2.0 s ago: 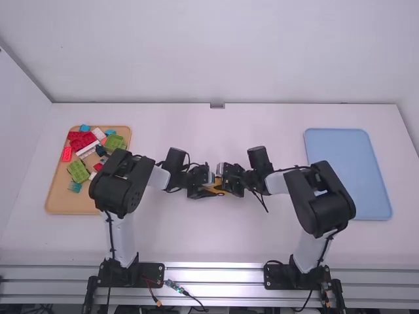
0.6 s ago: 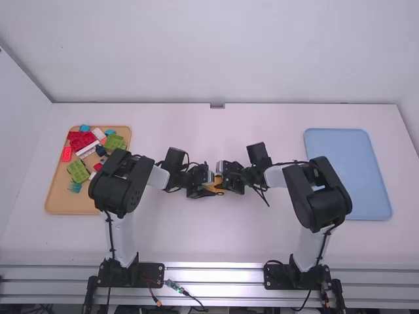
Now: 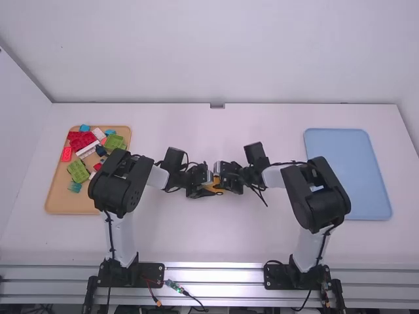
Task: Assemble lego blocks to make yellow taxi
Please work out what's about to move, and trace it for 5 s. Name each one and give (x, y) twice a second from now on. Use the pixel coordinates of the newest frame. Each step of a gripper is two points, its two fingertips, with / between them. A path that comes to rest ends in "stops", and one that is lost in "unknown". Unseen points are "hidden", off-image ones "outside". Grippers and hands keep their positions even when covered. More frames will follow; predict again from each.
yellow toy car base: (213, 187) (213, 187) (213, 186) (213, 186) (213, 186) (213, 186) (212, 186) (212, 186) (215, 183) (224, 176) (233, 168)
yellow roof block: (217, 180) (217, 180) (217, 180) (217, 180) (217, 180) (217, 180) (216, 180) (213, 180) (214, 177) (224, 169) (234, 162)
robot's left gripper: (214, 179)/(215, 193) (213, 179)/(214, 192) (214, 179)/(214, 192) (214, 179)/(214, 192) (214, 179)/(214, 192) (214, 178)/(214, 194) (206, 175)/(209, 198) (188, 161)/(193, 185) stops
robot's right gripper: (214, 186)/(214, 179) (213, 185)/(213, 178) (214, 185)/(214, 178) (214, 188)/(215, 178) (214, 194)/(216, 170) (230, 185)/(235, 162) (223, 190)/(228, 165) (214, 200)/(218, 176) (207, 195)/(209, 174) (206, 189)/(207, 176) (220, 178)/(224, 166)

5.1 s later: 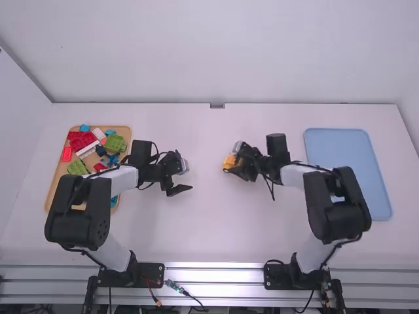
yellow toy car base: (235, 166) (297, 158) (329, 159) (335, 163) (334, 167) hidden hidden hidden (332, 169) hidden hidden
yellow roof block: (236, 160) (299, 154) (332, 155) (339, 160) (338, 165) hidden hidden hidden (338, 167) hidden hidden
robot's left gripper: (187, 163)/(192, 187) (187, 162)/(192, 186) (187, 161)/(192, 185) (187, 160)/(192, 184) (187, 160)/(193, 184) (187, 159)/(193, 184) (175, 148)/(191, 162) (153, 140)/(176, 141) (139, 127)/(163, 126) (132, 125)/(151, 126) (133, 148)/(142, 148)
robot's right gripper: (227, 170)/(232, 158) (289, 150)/(301, 143) (333, 154)/(348, 151) (329, 162)/(344, 160) (326, 163)/(351, 161) (321, 165)/(346, 166) (301, 148)/(326, 147) (264, 140)/(288, 131) (258, 128)/(283, 120) (291, 120)/(311, 121) (297, 139)/(307, 139)

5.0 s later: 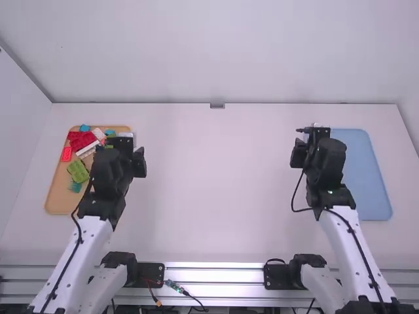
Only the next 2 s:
robot's left gripper: (133, 148)/(142, 148) (139, 174)/(139, 174) (141, 190)/(141, 190) (138, 183)/(138, 183) (135, 180)/(135, 180)
robot's right gripper: (297, 139)/(307, 139) (300, 167)/(300, 167) (296, 186)/(296, 186) (297, 185)/(297, 185) (301, 181)/(301, 181)

